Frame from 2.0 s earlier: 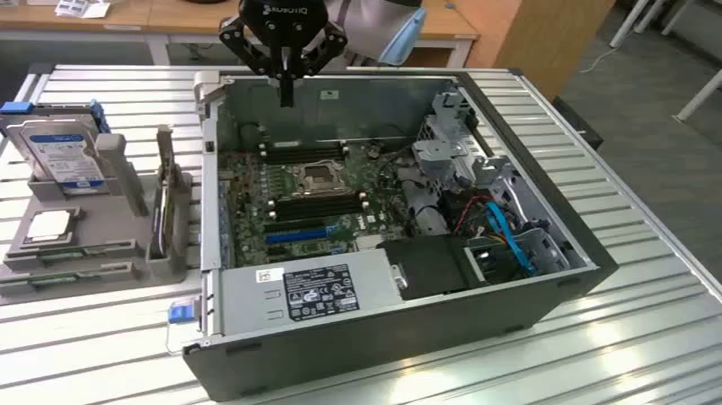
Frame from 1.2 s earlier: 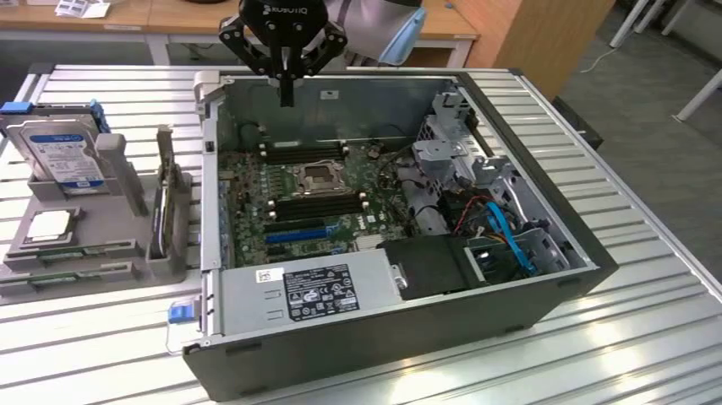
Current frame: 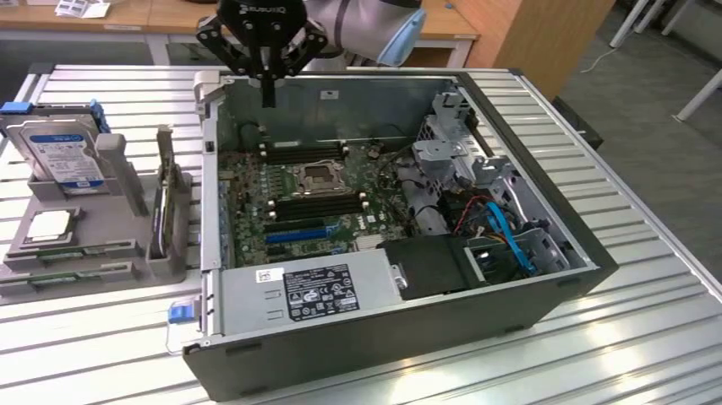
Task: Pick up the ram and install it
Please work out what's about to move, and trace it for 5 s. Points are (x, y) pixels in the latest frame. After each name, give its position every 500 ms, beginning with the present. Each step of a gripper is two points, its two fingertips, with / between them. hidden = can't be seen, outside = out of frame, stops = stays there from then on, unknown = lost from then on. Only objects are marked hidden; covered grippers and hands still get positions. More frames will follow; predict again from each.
gripper: (271, 102)/(271, 102) (251, 103)/(251, 103) (231, 104)/(231, 104) (210, 105)/(210, 105) (188, 106)/(188, 106) (166, 107)/(166, 107) (144, 108)/(143, 108) (120, 109)/(119, 109) (96, 110)/(95, 110) (71, 111)/(71, 111) (46, 113)/(45, 113)

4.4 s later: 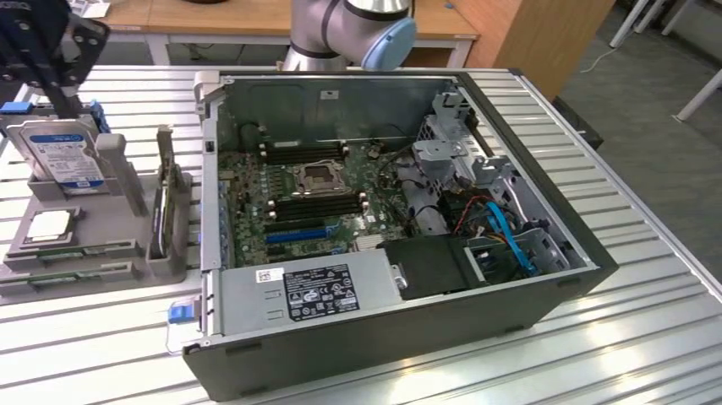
gripper: (76, 111)/(76, 111) (51, 113)/(50, 113) (29, 114)/(29, 114) (29, 114)/(29, 114) (29, 114)/(29, 113) (29, 114)/(29, 113) (28, 113)/(28, 113) (28, 113)/(27, 113) (27, 114)/(27, 114) (27, 115)/(27, 115) (35, 115)/(19, 118)

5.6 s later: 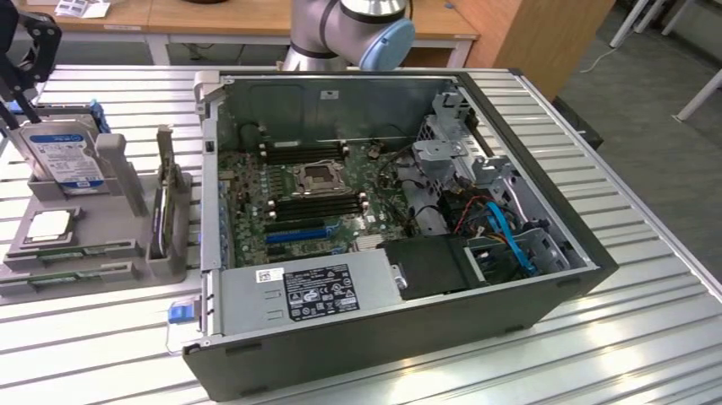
gripper: (35, 117)/(19, 121) (40, 117)/(15, 124) (39, 118)/(16, 127) (39, 120)/(16, 129) (39, 122)/(17, 132) (39, 125)/(19, 136) (40, 128)/(21, 140) (40, 132)/(23, 144) (41, 136)/(26, 148) (42, 140)/(29, 153) (42, 144)/(32, 157)

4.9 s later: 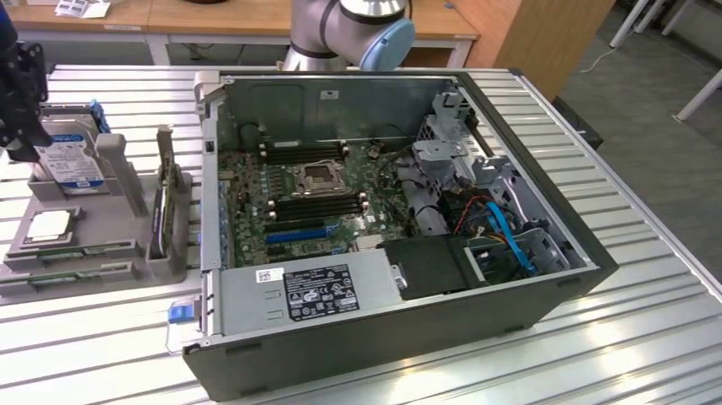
gripper: (42, 143)/(31, 156) (43, 147)/(34, 161) (44, 151)/(37, 165) (45, 157)/(40, 170) (46, 161)/(43, 175) (46, 162)/(43, 175) (43, 170)/(41, 184) (41, 185)/(38, 199) (39, 204)/(36, 220) (44, 210)/(41, 225) (48, 215)/(46, 230)

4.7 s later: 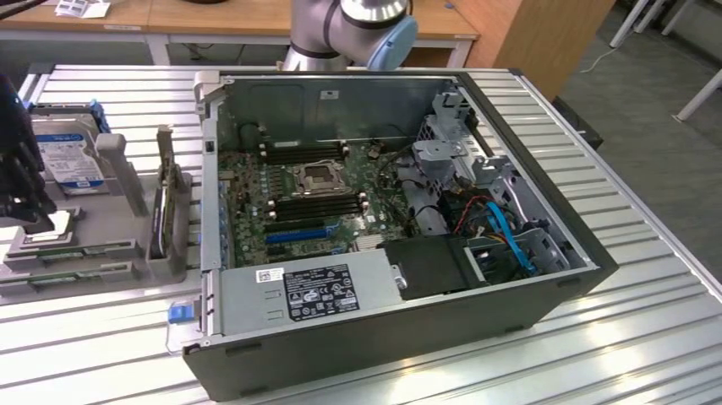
gripper: (46, 212)/(43, 227) (50, 217)/(47, 232) (55, 221)/(52, 236) (60, 226)/(58, 241) (66, 230)/(64, 244) (71, 235)/(69, 249) (75, 246)/(73, 261) (77, 254)/(76, 269) (79, 257)/(78, 272) (82, 261)/(81, 276) (85, 264)/(84, 279)

